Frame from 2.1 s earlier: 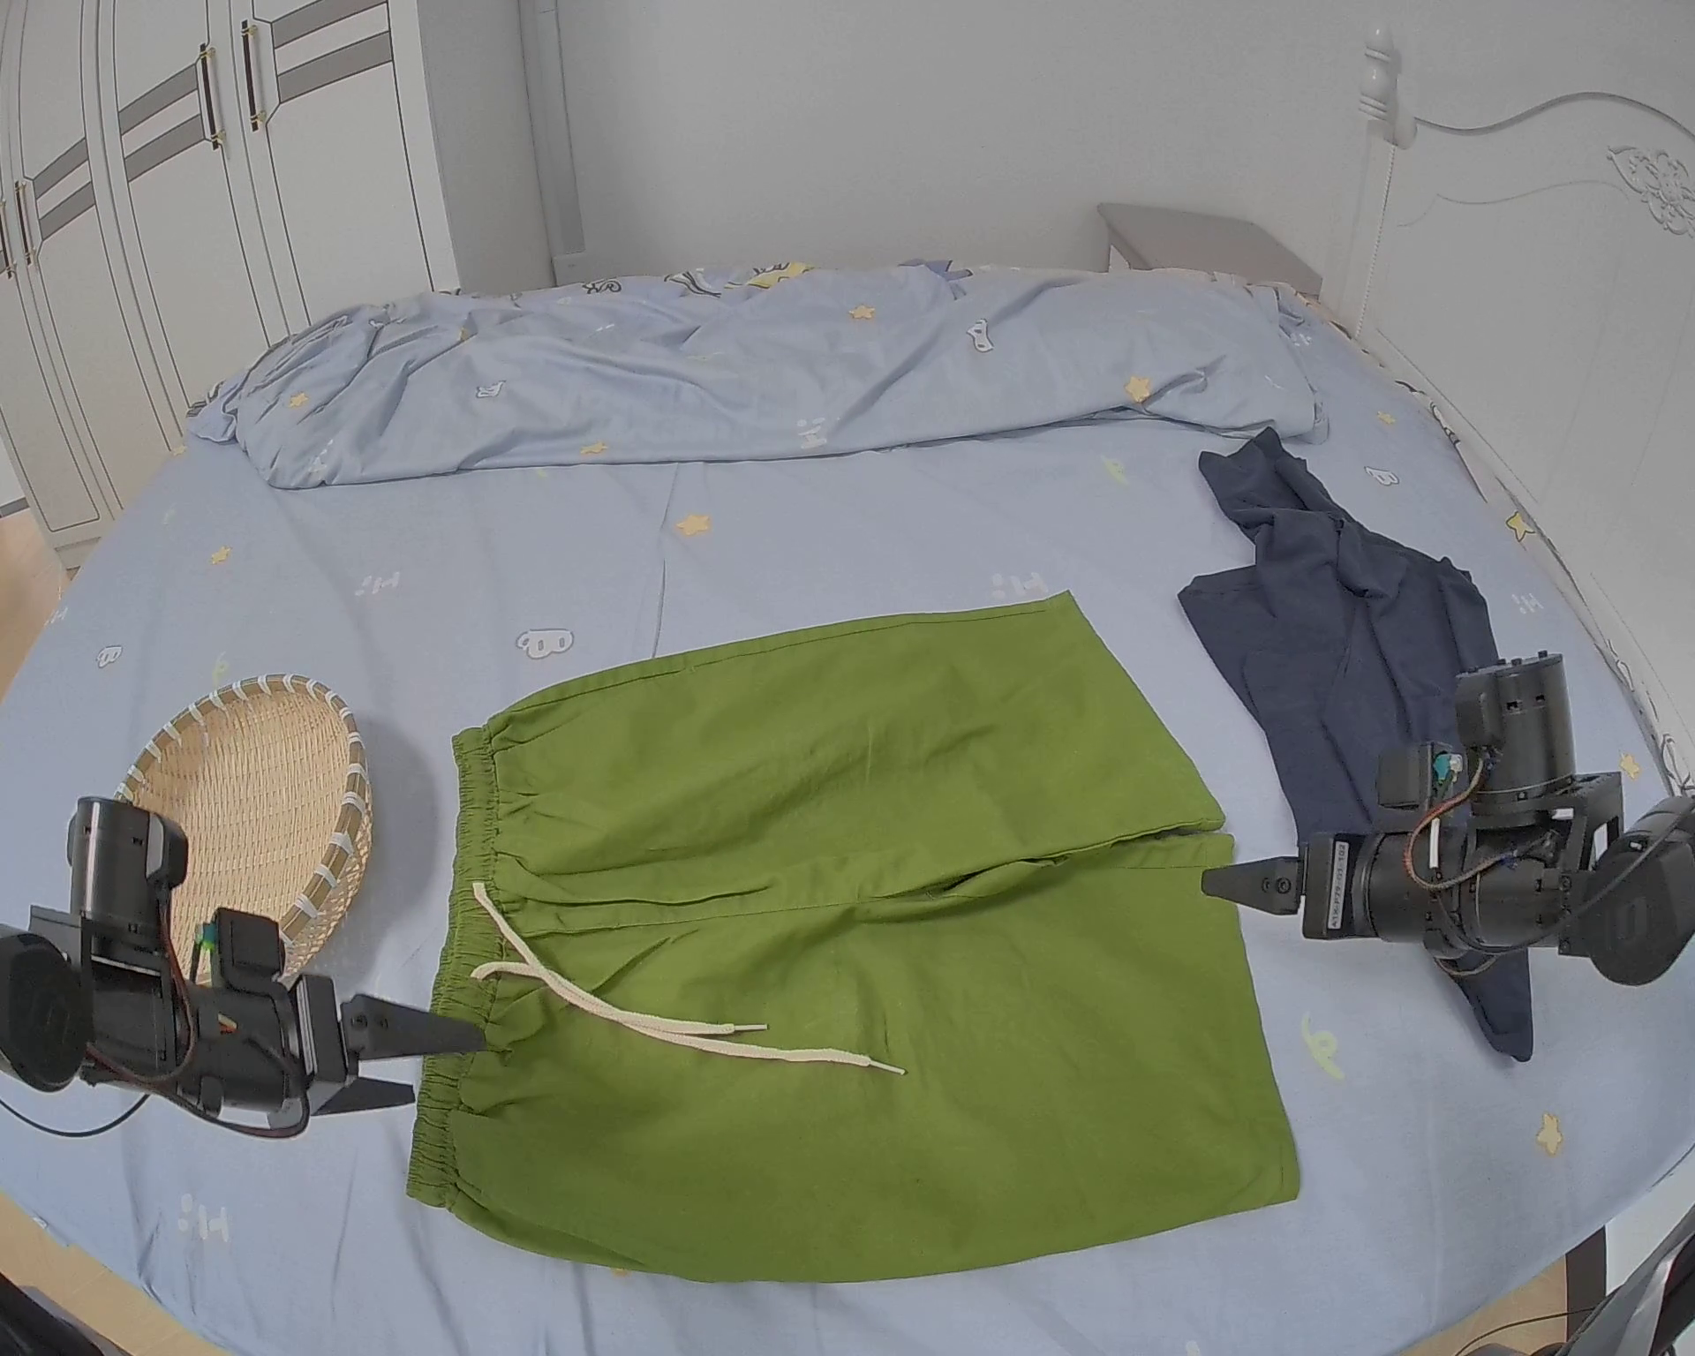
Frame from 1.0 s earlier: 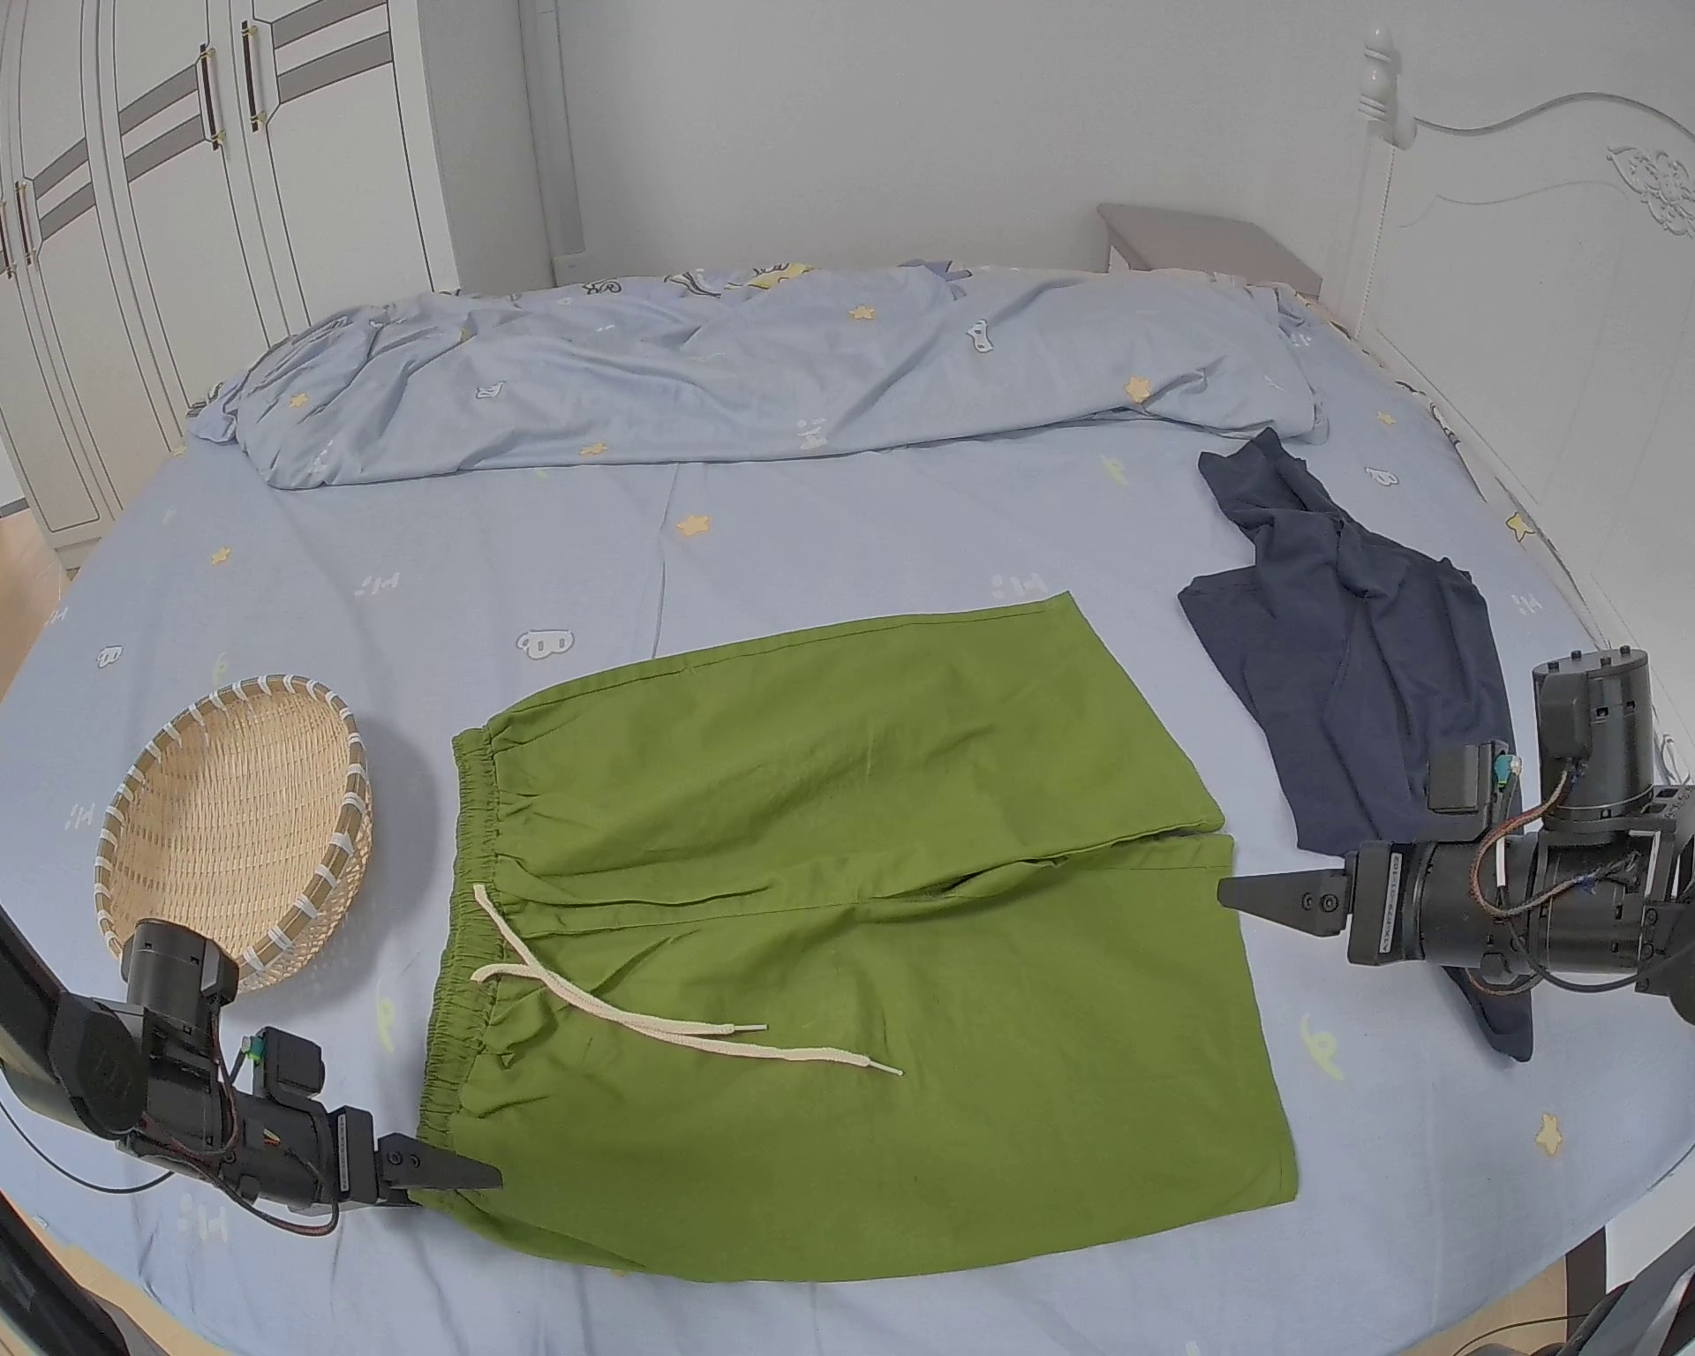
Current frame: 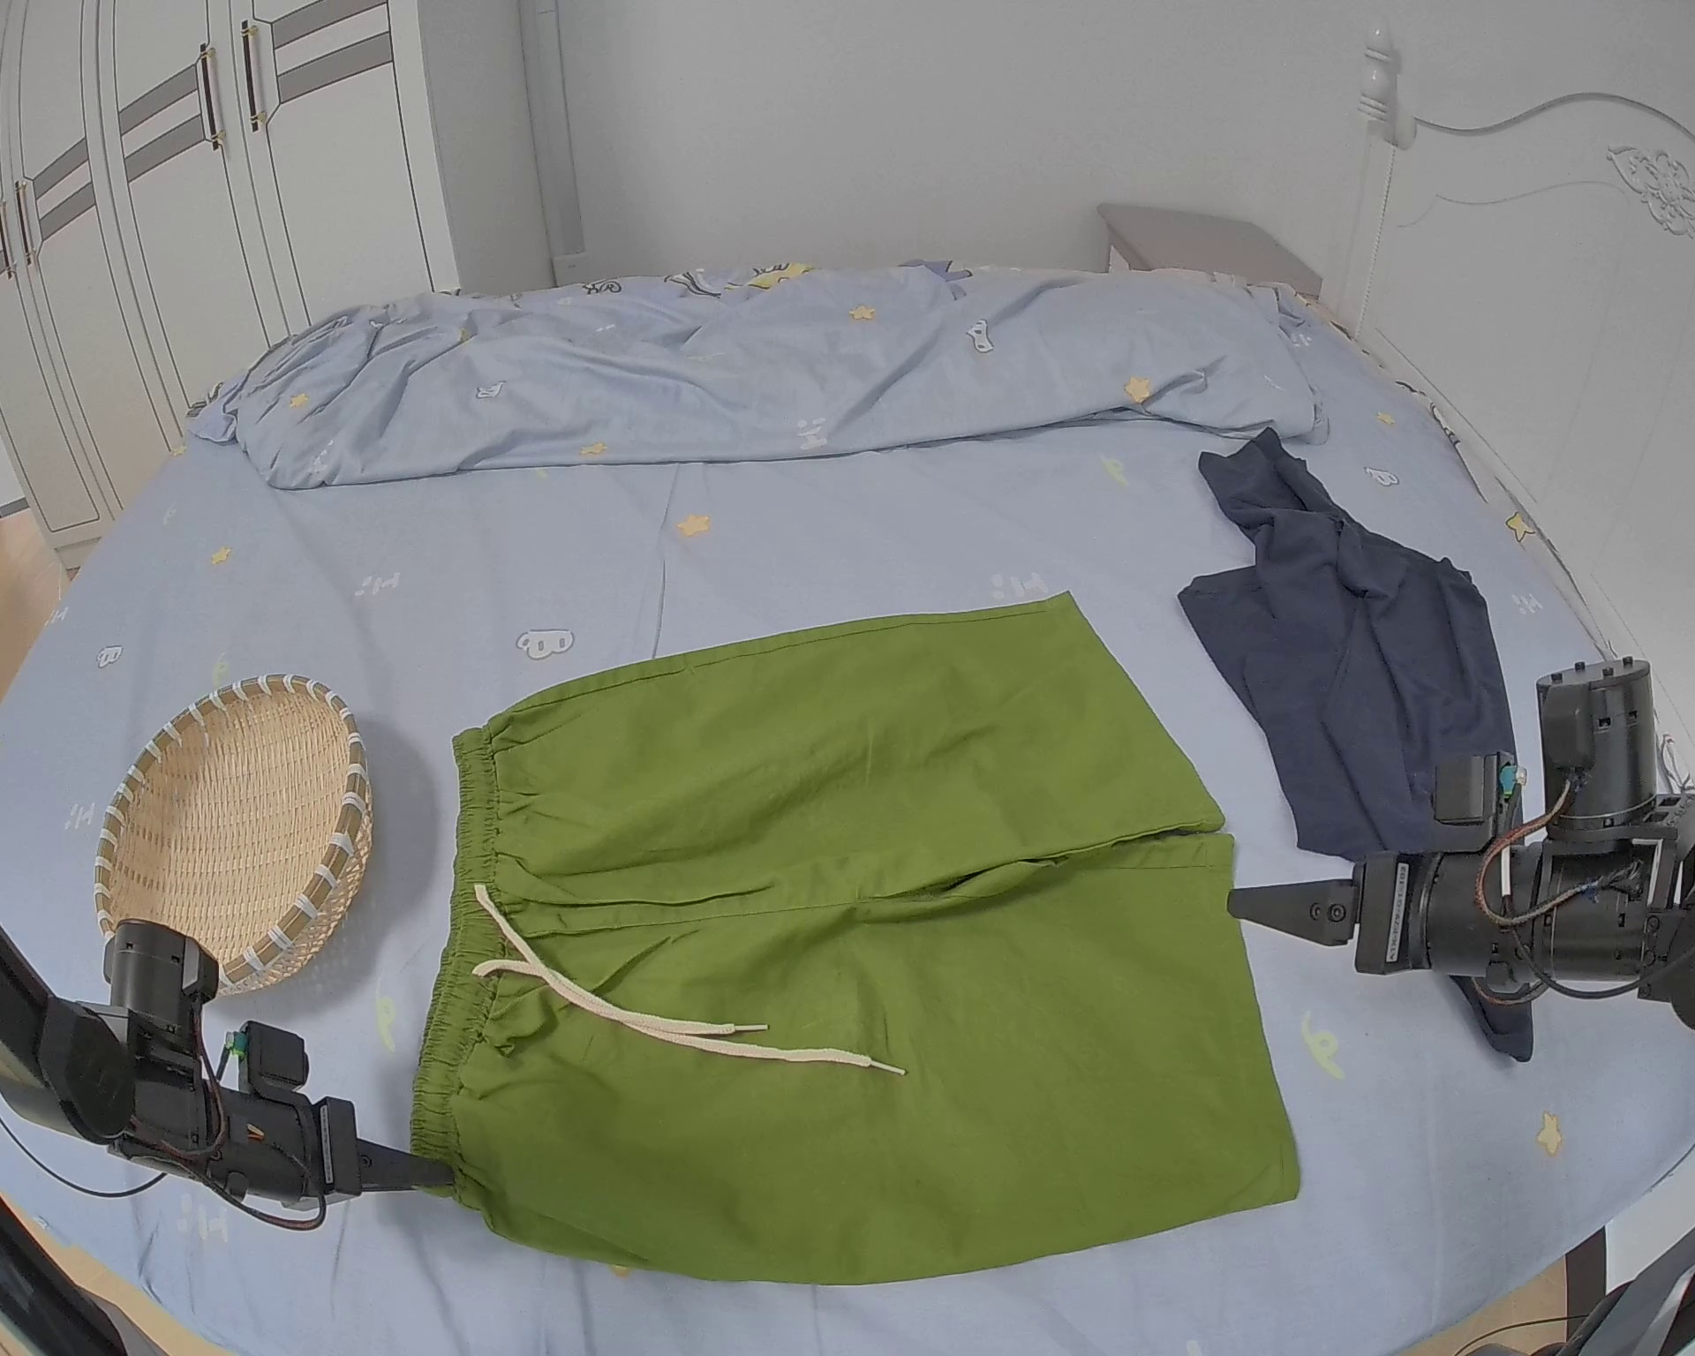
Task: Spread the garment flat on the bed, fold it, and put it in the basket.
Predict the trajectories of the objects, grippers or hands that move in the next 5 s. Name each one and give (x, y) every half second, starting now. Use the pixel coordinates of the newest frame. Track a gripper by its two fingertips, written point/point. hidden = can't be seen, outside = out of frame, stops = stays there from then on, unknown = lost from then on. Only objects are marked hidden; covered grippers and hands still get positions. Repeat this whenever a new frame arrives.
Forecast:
green shorts: (845, 959) (845, 959) (845, 959) (845, 959) (845, 959) (845, 959) (847, 968) (850, 982) (843, 969) (843, 889) (847, 768)
robot's left gripper: (442, 1174)/(449, 1172) (424, 1171)/(431, 1170) (427, 1175)/(433, 1174) (431, 1179)/(437, 1178) (433, 1183)/(440, 1182) (434, 1184)/(441, 1183) (419, 1169)/(425, 1168) (413, 1168)/(419, 1167) (398, 1174)/(404, 1171) (338, 946)/(344, 938) (340, 720)/(346, 710)
robot's right gripper: (1234, 901)/(1332, 899) (1285, 1051)/(1345, 1062) (1256, 1151)/(1313, 1139) (1234, 1194)/(1293, 1183) (1208, 1188)/(1260, 1179) (1227, 1185)/(1266, 1182) (1271, 1203)/(1275, 1203) (1268, 1295)/(1271, 1294) (1282, 1240)/(1285, 1238) (1331, 895)/(1333, 896) (1289, 605)/(1295, 608)

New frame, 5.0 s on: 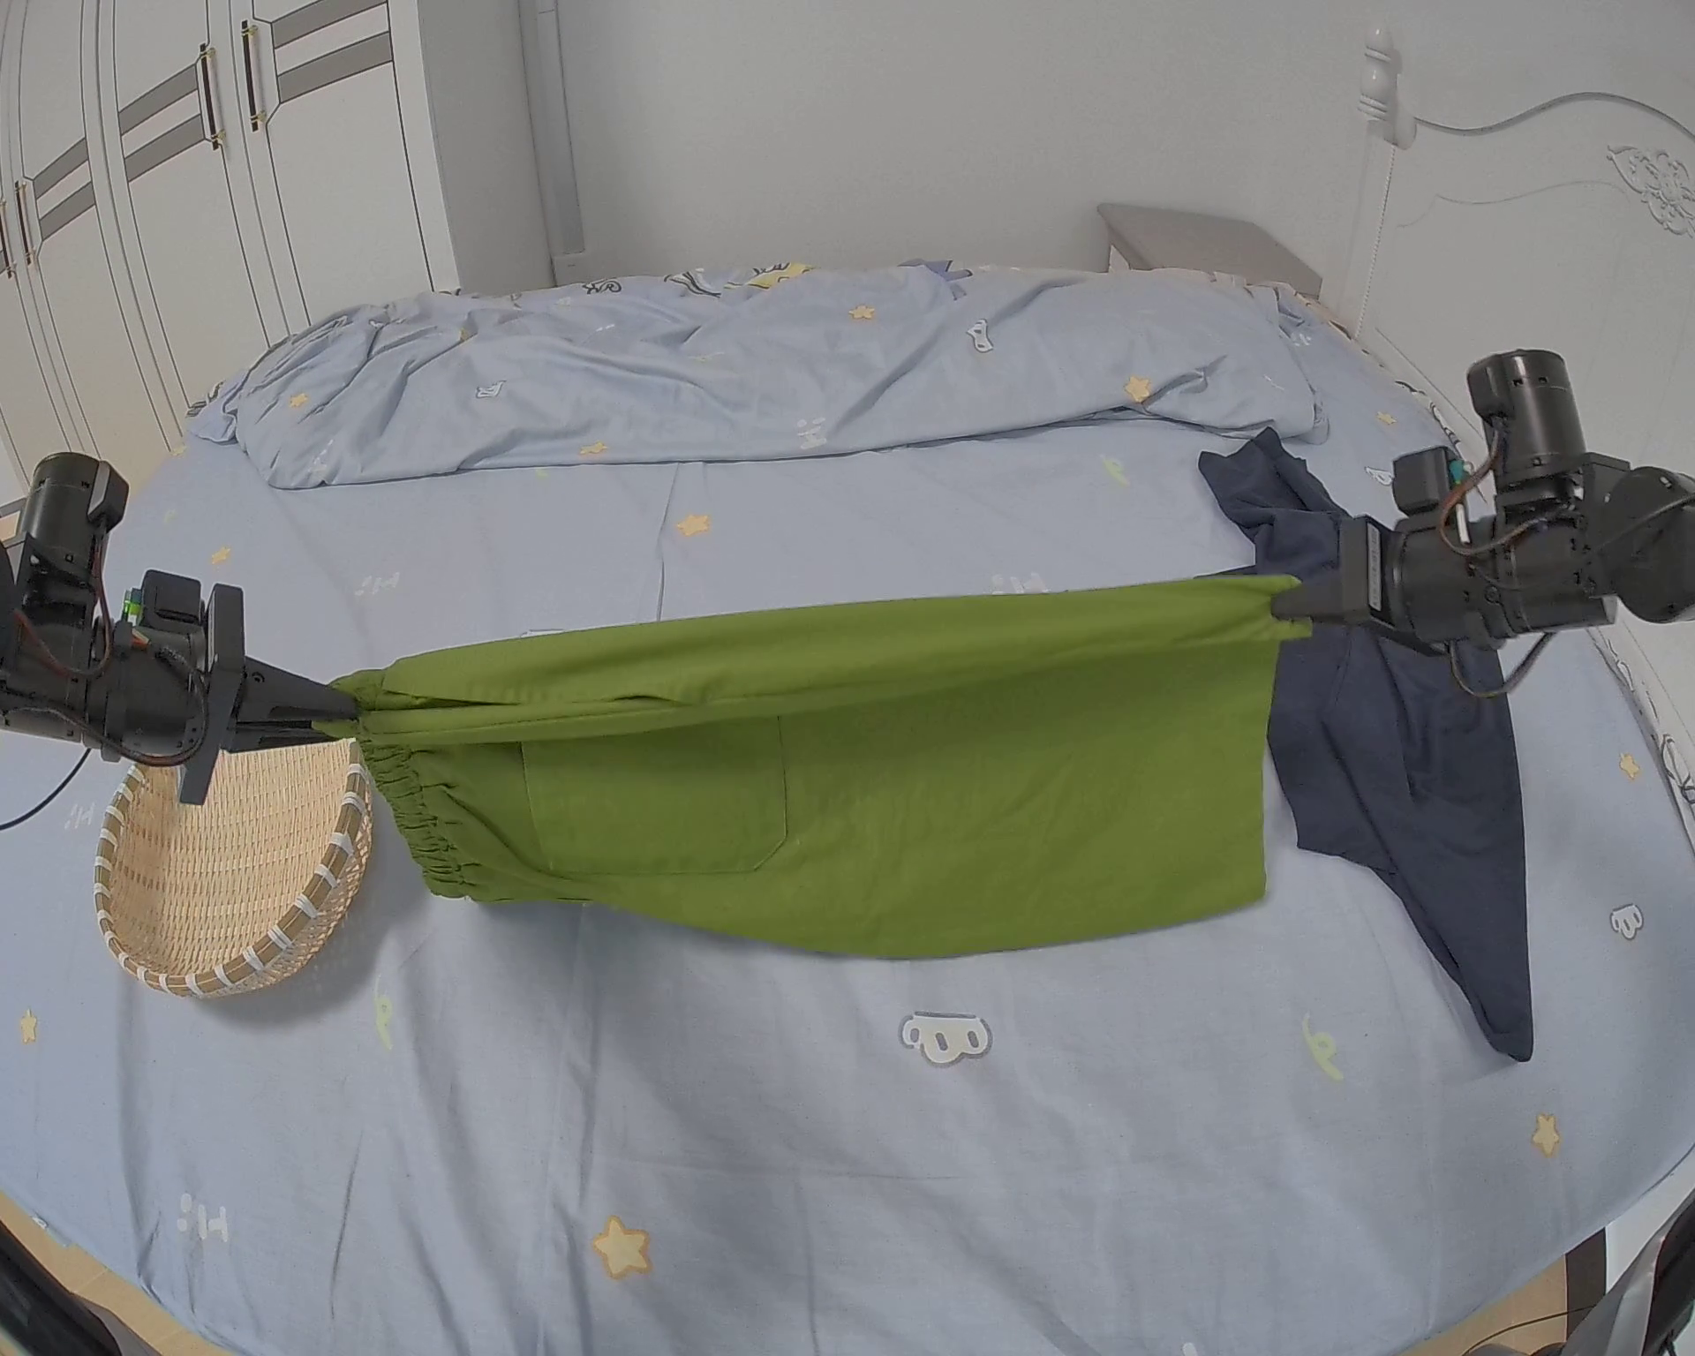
green shorts: (847, 768) (826, 748) (815, 736) (823, 745) (823, 751) (822, 757) stops
robot's left gripper: (340, 720)/(346, 710) (338, 736)/(343, 727) (345, 736)/(351, 727) (367, 732)/(373, 724) (388, 732)/(393, 724) (408, 730)/(413, 723) (408, 736)/(414, 728) (406, 747)/(422, 725) (442, 760)/(501, 677) (478, 675)/(528, 587) (472, 647)/(521, 550)
robot's right gripper: (1289, 605)/(1295, 608) (1197, 524)/(1204, 525) (1171, 516)/(1179, 518) (1179, 534)/(1186, 535) (1156, 549)/(1164, 550) (1156, 566)/(1164, 567) (1137, 583)/(1144, 584) (1094, 599)/(1154, 608) (1073, 603)/(1170, 617) (1092, 598)/(1190, 613) (1106, 569)/(1206, 589)

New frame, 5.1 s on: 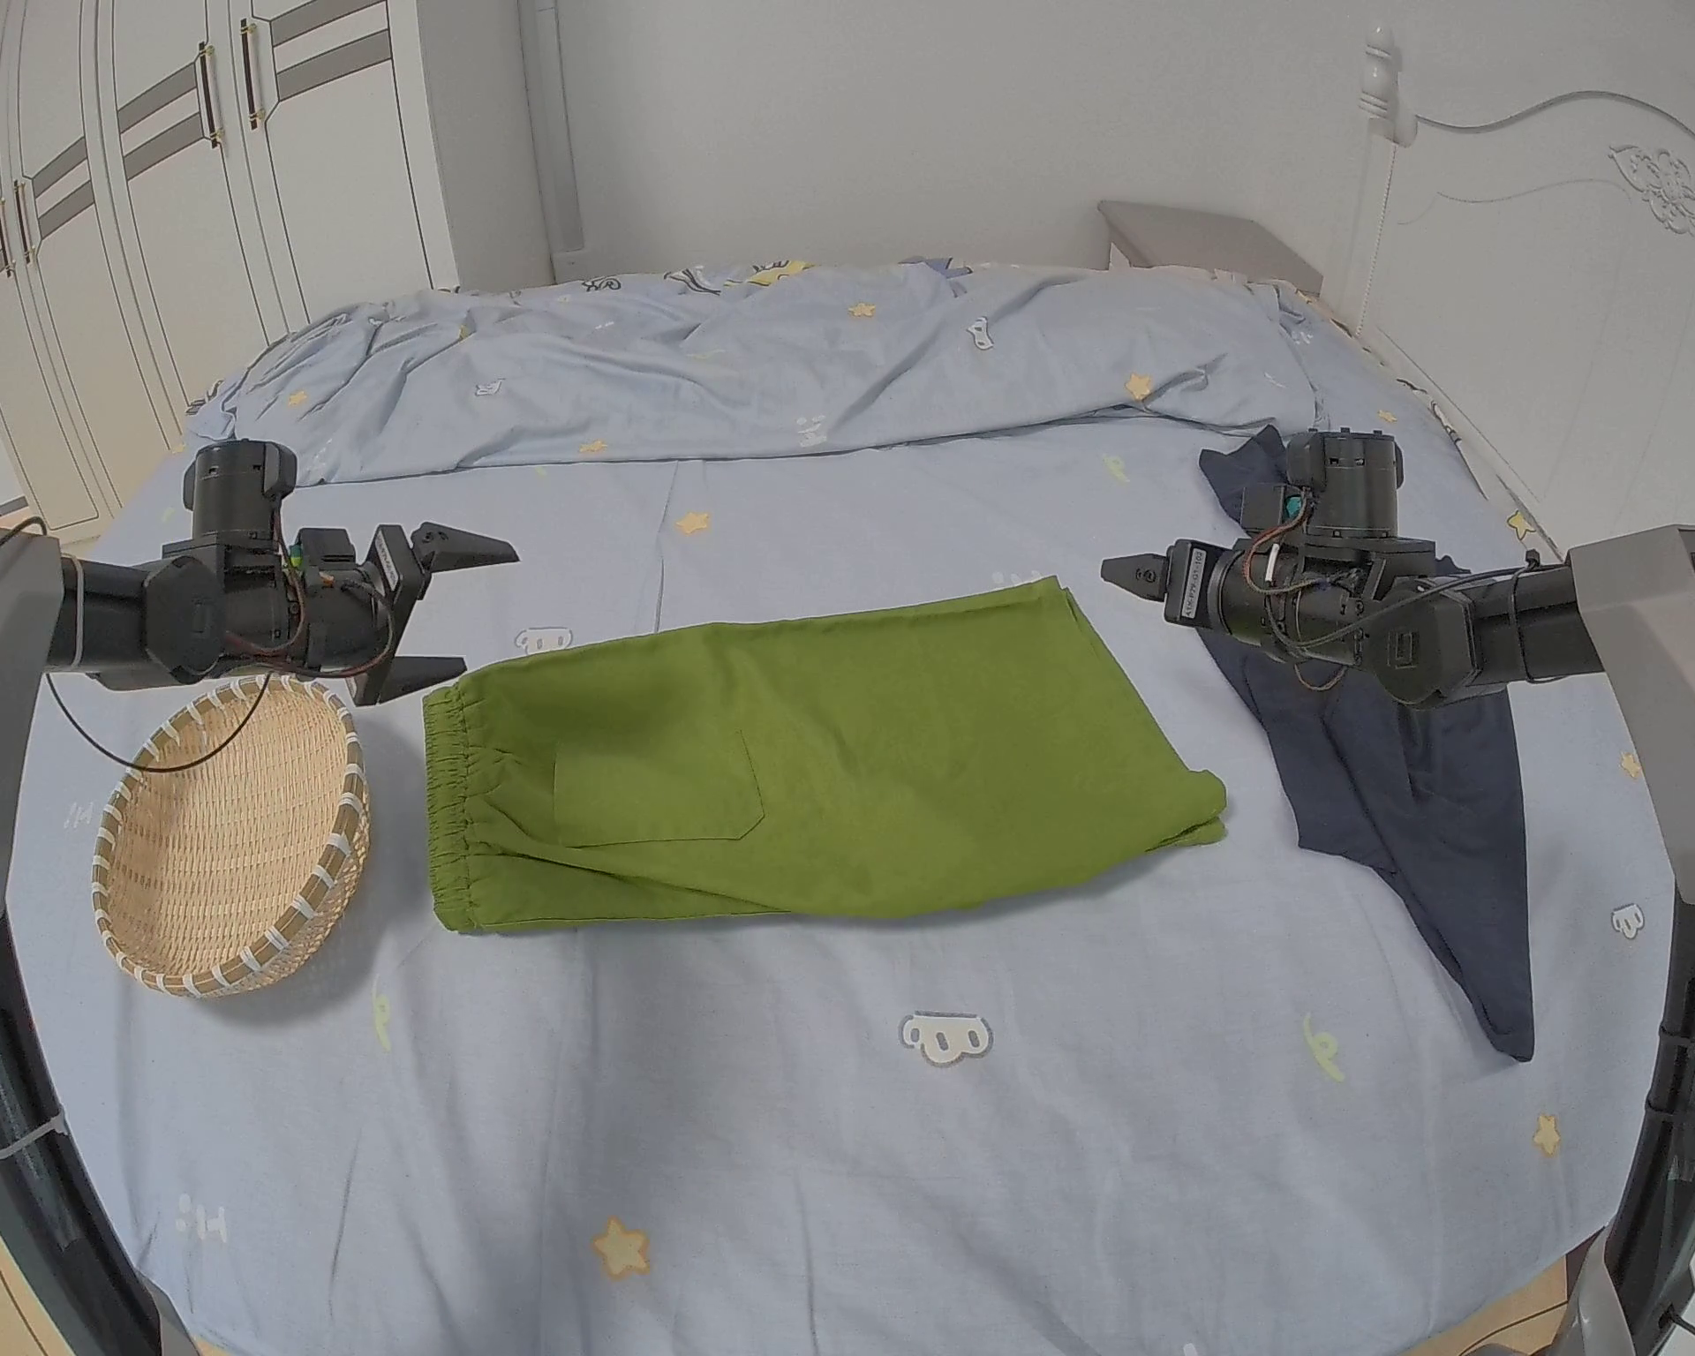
robot's left gripper: (462, 658)/(512, 559) (420, 775)/(479, 680) (428, 824)/(502, 750) (460, 847)/(533, 774) (467, 843)/(539, 770) (489, 813)/(514, 774) (501, 789)/(507, 779) stops
robot's right gripper: (1110, 570)/(1210, 591) (1187, 657)/(1289, 679) (1256, 646)/(1355, 673) (1255, 650)/(1354, 675) (1250, 653)/(1350, 679) (1248, 651)/(1343, 680) (1225, 652)/(1310, 686) (1185, 707)/(1255, 748) (1175, 722)/(1225, 773) (1184, 732)/(1233, 780) (1160, 770)/(1210, 815)

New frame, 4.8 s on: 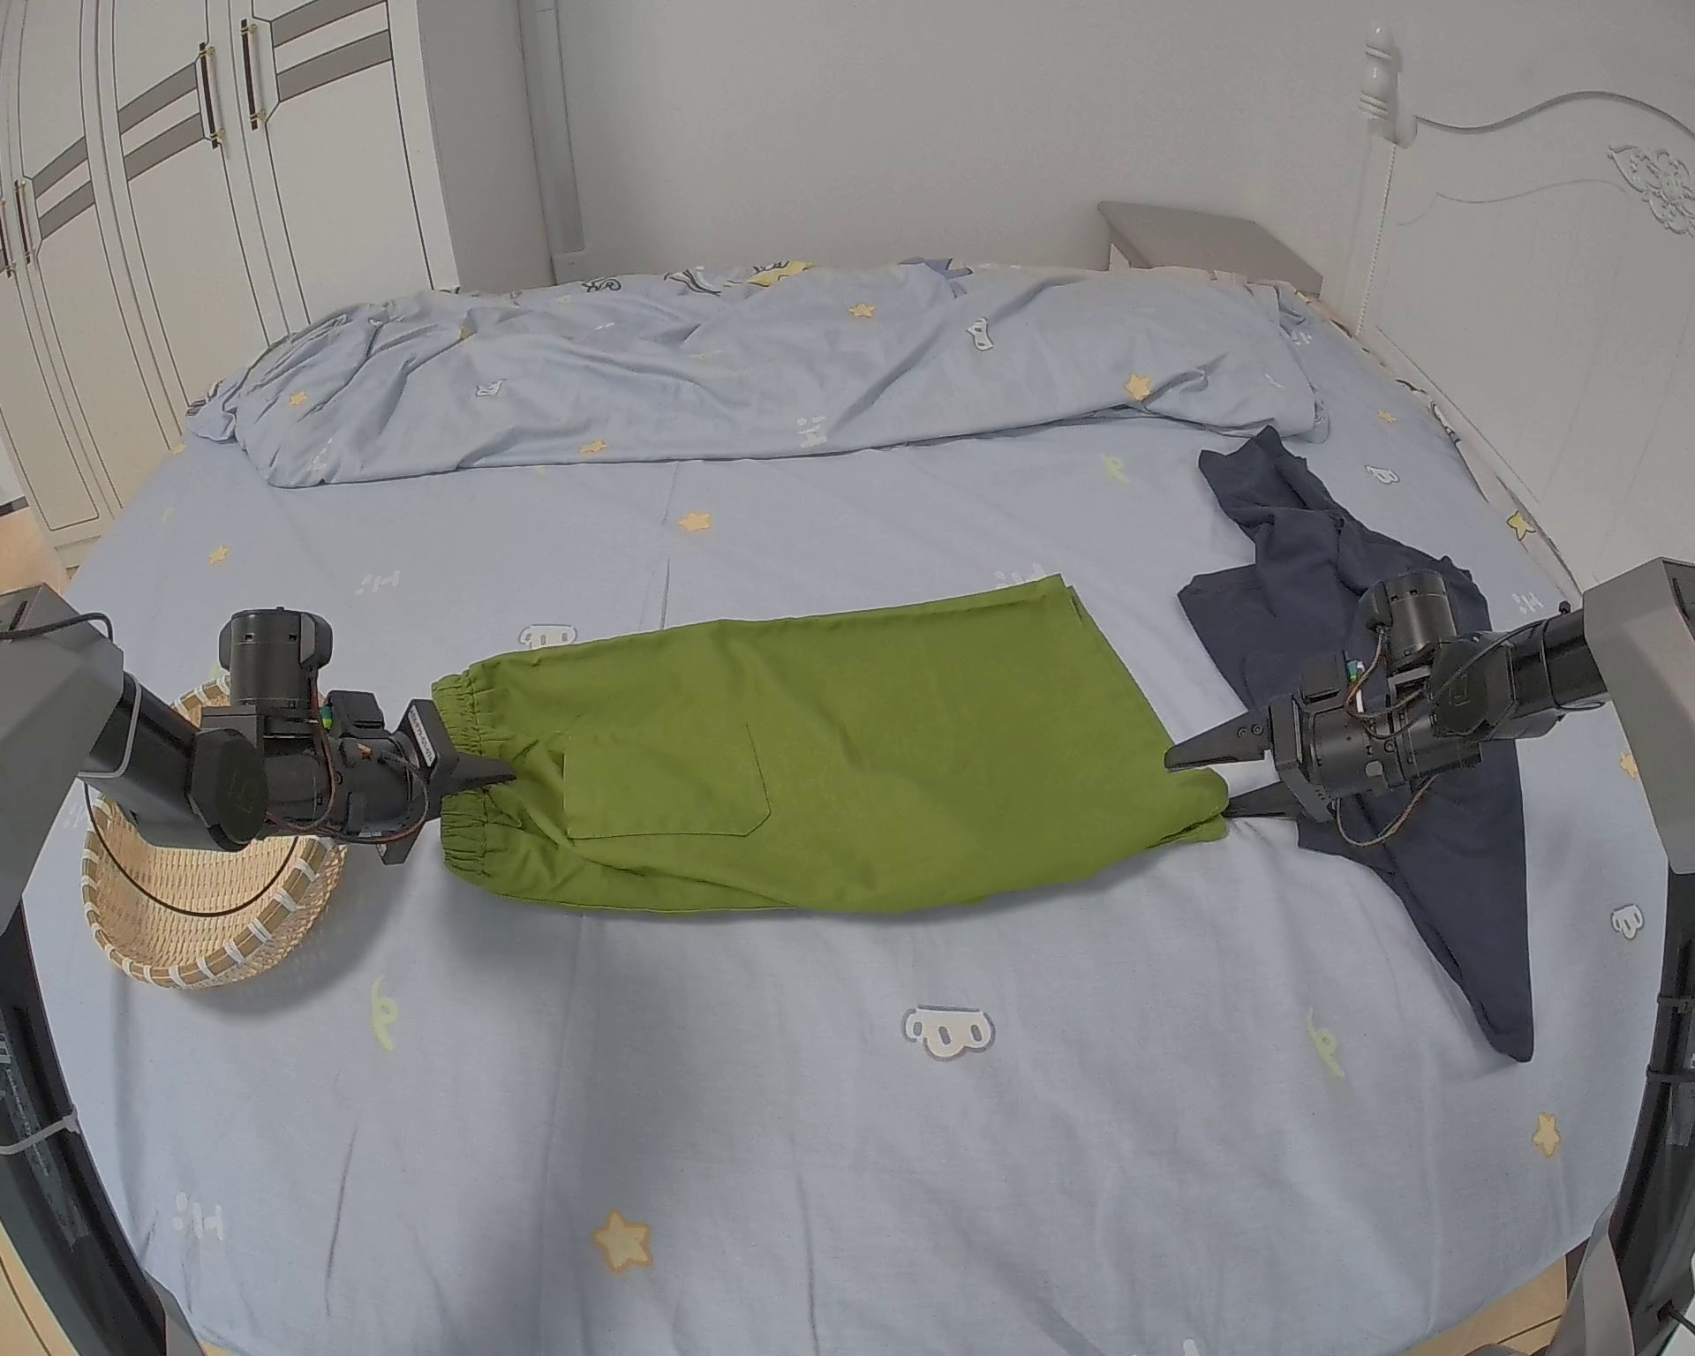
green shorts: (824, 757) (824, 757) (821, 755) (832, 791) (843, 827) (853, 933) (863, 1057) (860, 1081) (850, 1091) (808, 1088) (765, 1086)
robot's left gripper: (503, 780)/(509, 770) (500, 778)/(507, 768) (500, 779)/(506, 769) (498, 800)/(505, 790) (491, 849)/(499, 840) (475, 951)/(484, 944) (461, 1074)/(471, 1068) (451, 1089)/(461, 1085) (453, 1090)/(463, 1085) (425, 1064)/(436, 1059) (338, 1004)/(350, 1001)
robot's right gripper: (1171, 761)/(1221, 807) (1148, 776)/(1198, 821) (1187, 796)/(1192, 800) (1204, 816)/(1208, 820) (1250, 871)/(1254, 874) (1291, 1011)/(1295, 1012) (1327, 1143)/(1330, 1143) (1329, 1171)/(1333, 1170) (1313, 1119)/(1354, 1112) (1339, 913)/(1400, 911) (1348, 920)/(1430, 901)

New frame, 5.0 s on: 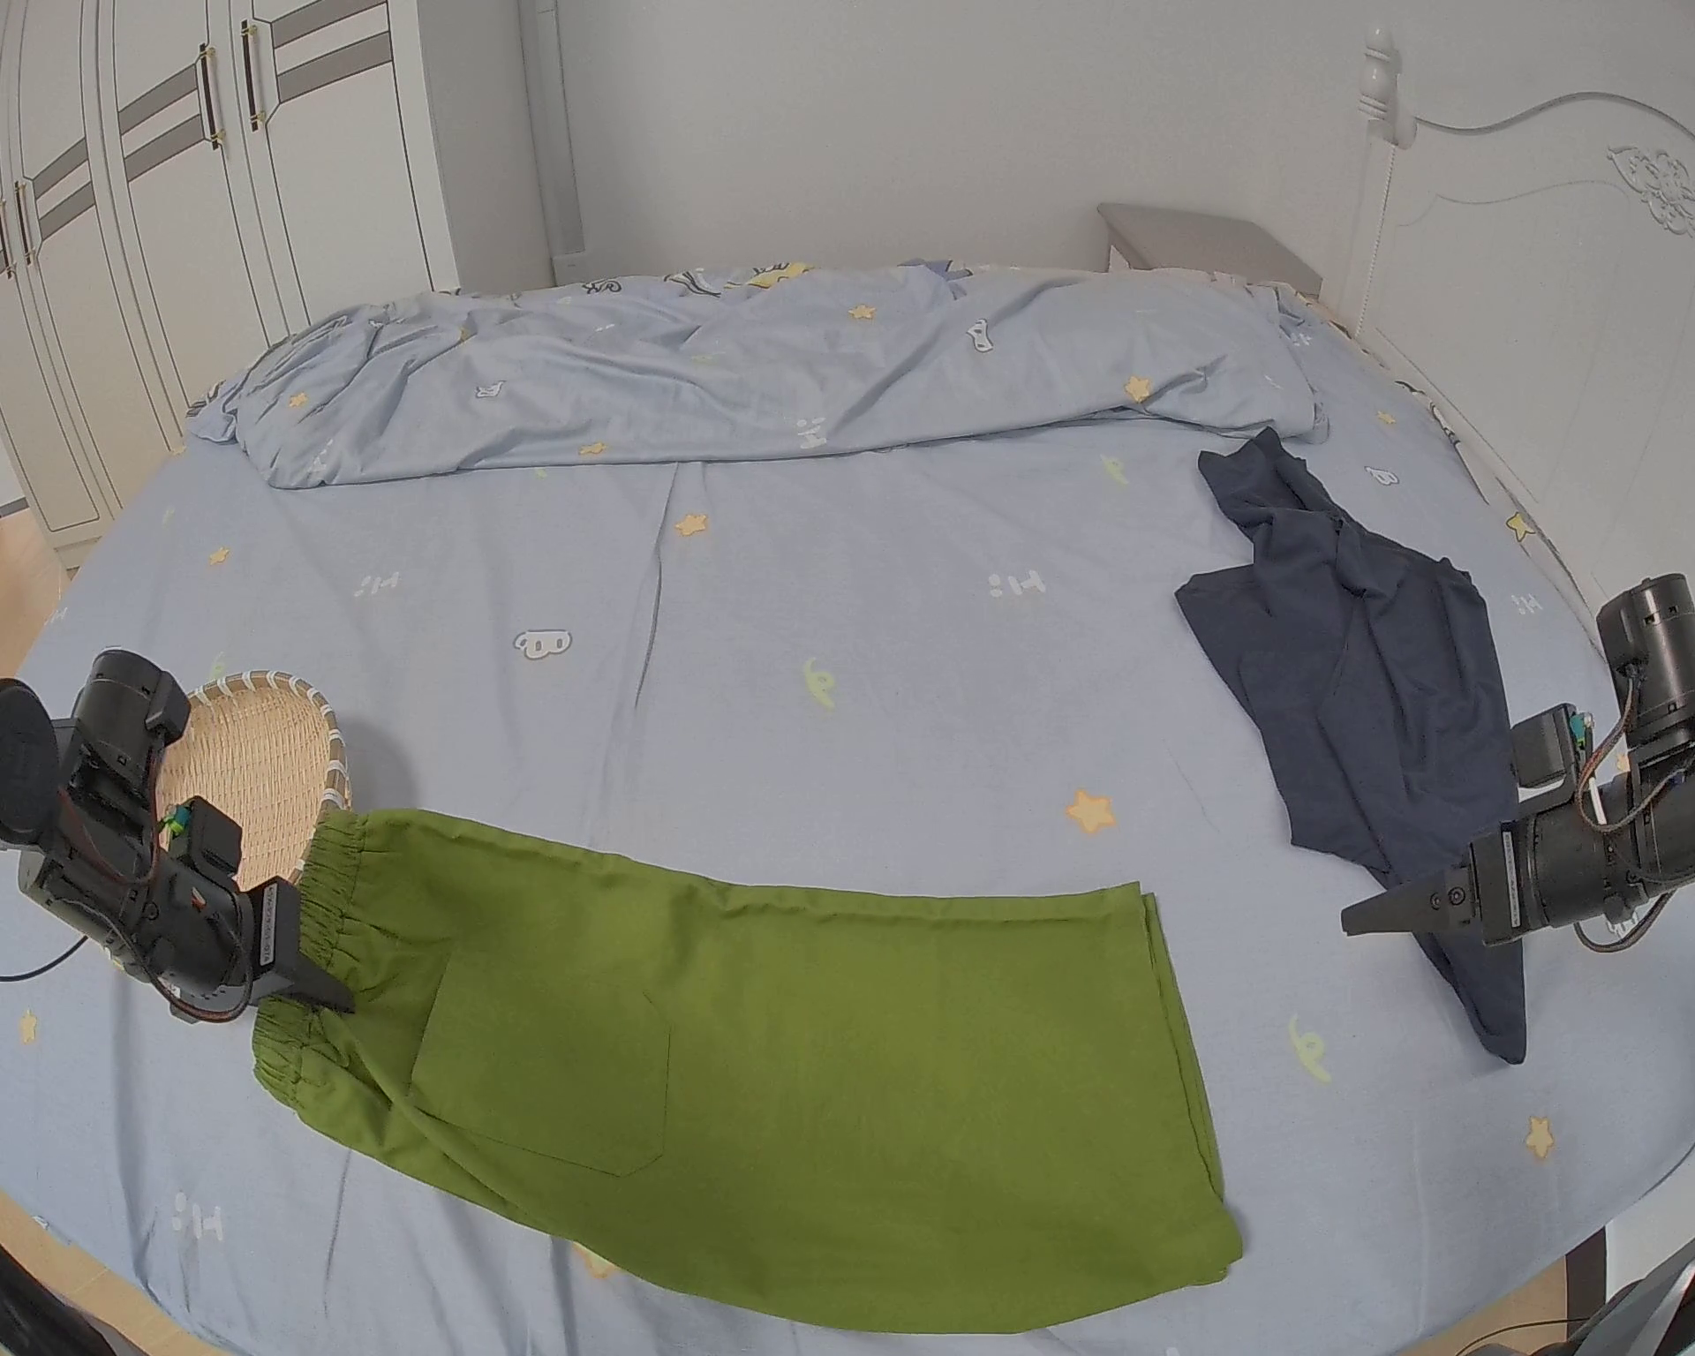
green shorts: (765, 1086) (764, 1083) (814, 1078) (885, 1073) (946, 1089) (970, 1100) (983, 1104) stops
robot's left gripper: (338, 1004)/(350, 1001) (380, 953)/(396, 949) (583, 913)/(605, 910) (833, 957)/(859, 957) (1038, 999)/(1065, 998) (1076, 1007)/(1102, 1006) (1047, 967)/(1258, 935) (856, 943)/(1036, 880) (670, 1020)/(795, 993) (731, 1063)/(848, 1043) (772, 1086)/(886, 1072)
robot's right gripper: (1348, 920)/(1430, 901) (1355, 915)/(1436, 893) (1359, 912)/(1439, 889) (1358, 916)/(1439, 892) (1358, 917)/(1439, 893) (1357, 922)/(1438, 897) (1349, 932)/(1431, 906) (1254, 925)/(1342, 909) (1059, 1065)/(1155, 1045) (1063, 1213)/(1163, 1182) (1083, 1211)/(1182, 1186)

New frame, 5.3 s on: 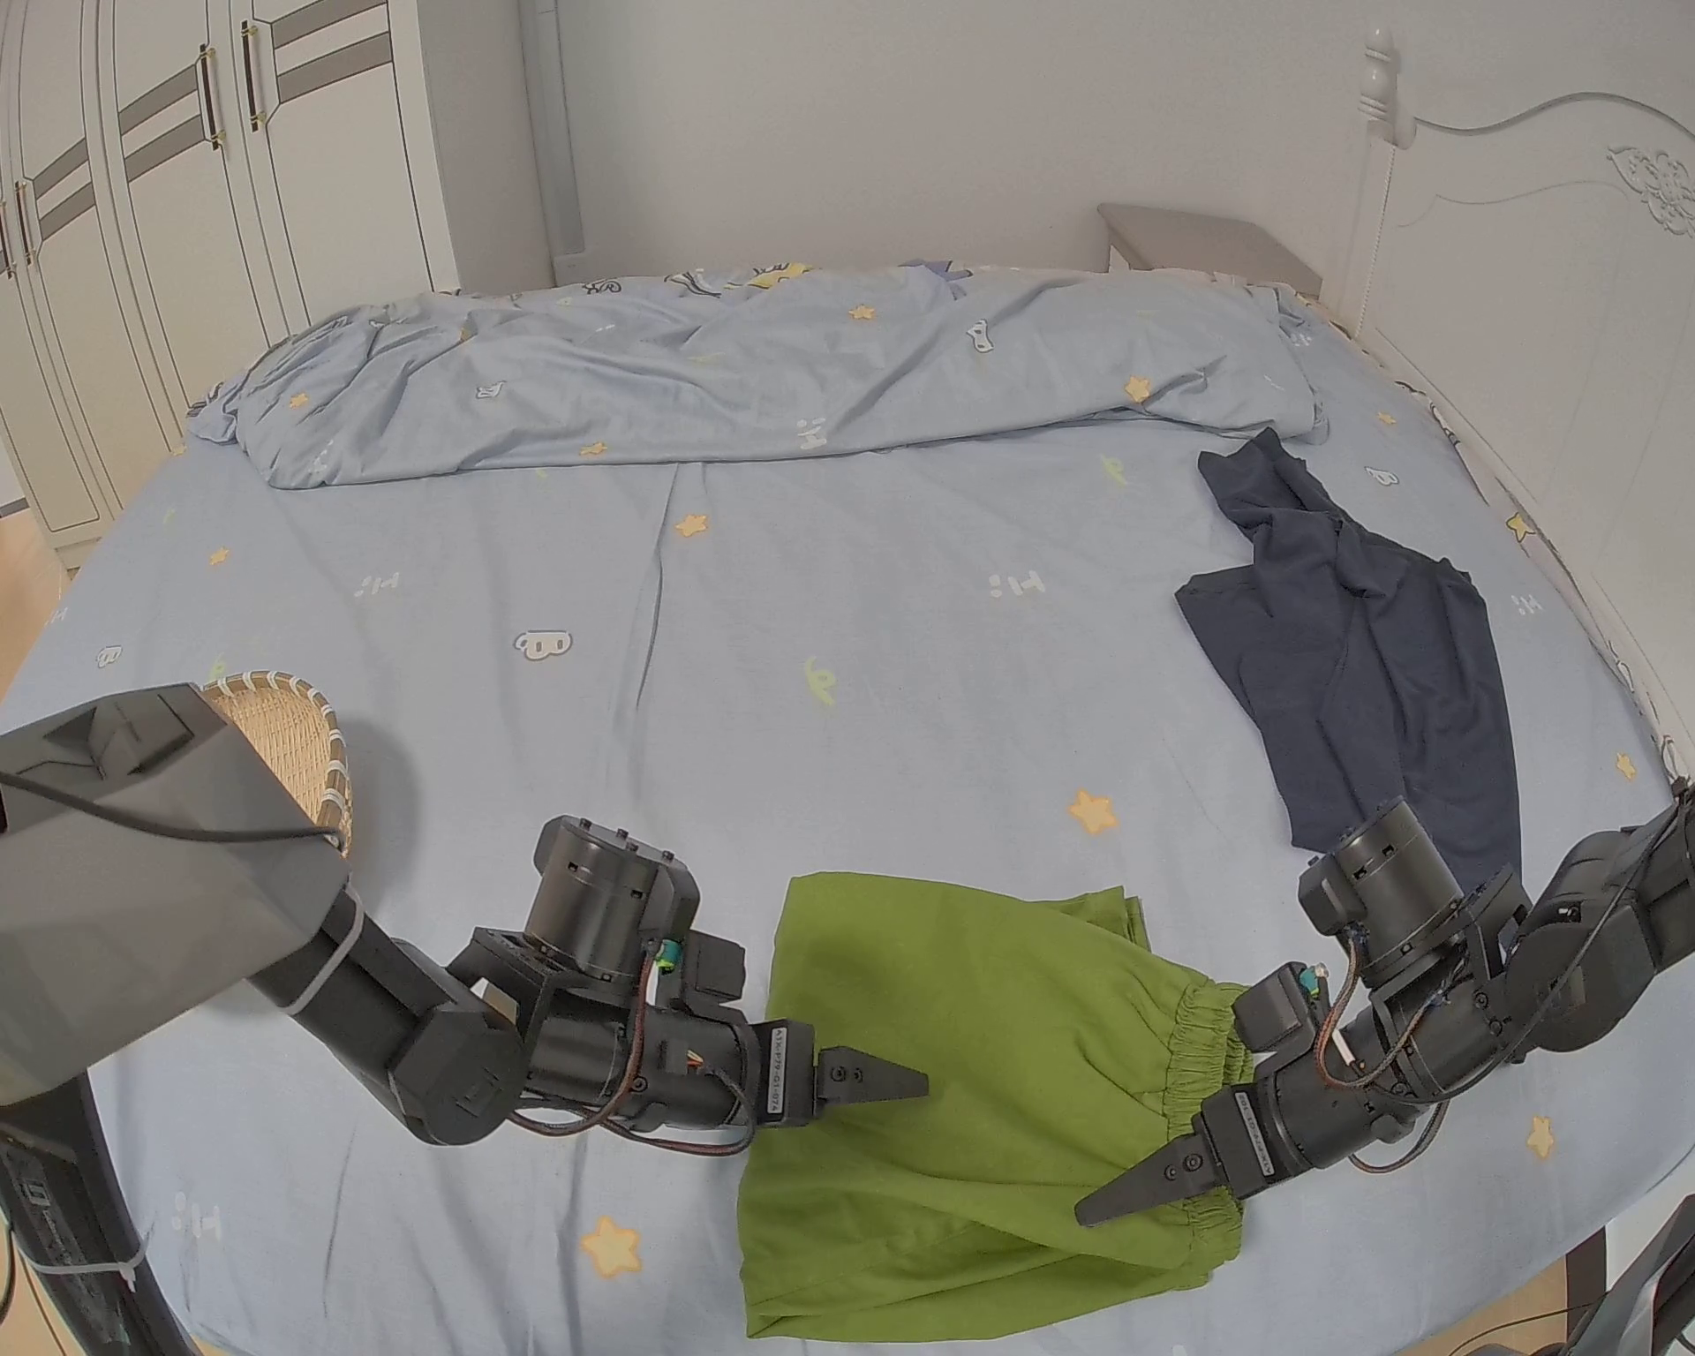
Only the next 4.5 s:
green shorts: (985, 1104) (969, 1090) (917, 1070) (737, 1030) (620, 975) (617, 980) (625, 995) (607, 971) (545, 835) (503, 704)
woven wicker basket: (217, 829) (217, 829) (217, 829) (217, 828) (217, 826) (254, 832) (339, 843) (393, 852) stops
robot's left gripper: (806, 1092)/(921, 1082) (857, 1115)/(942, 1110) (834, 1039)/(845, 1037) (659, 984)/(670, 985) (581, 930)/(591, 931) (585, 928)/(596, 929) (599, 953)/(610, 954) (587, 945)/(597, 951) (457, 723)/(466, 726) (365, 525)/(371, 525)
robot's right gripper: (1084, 1212)/(1183, 1186) (1081, 1214)/(1180, 1187) (1091, 1163)/(1187, 1135) (1211, 902)/(1295, 908) (1246, 898)/(1327, 903) (1245, 909)/(1327, 913) (1231, 927)/(1314, 926) stops

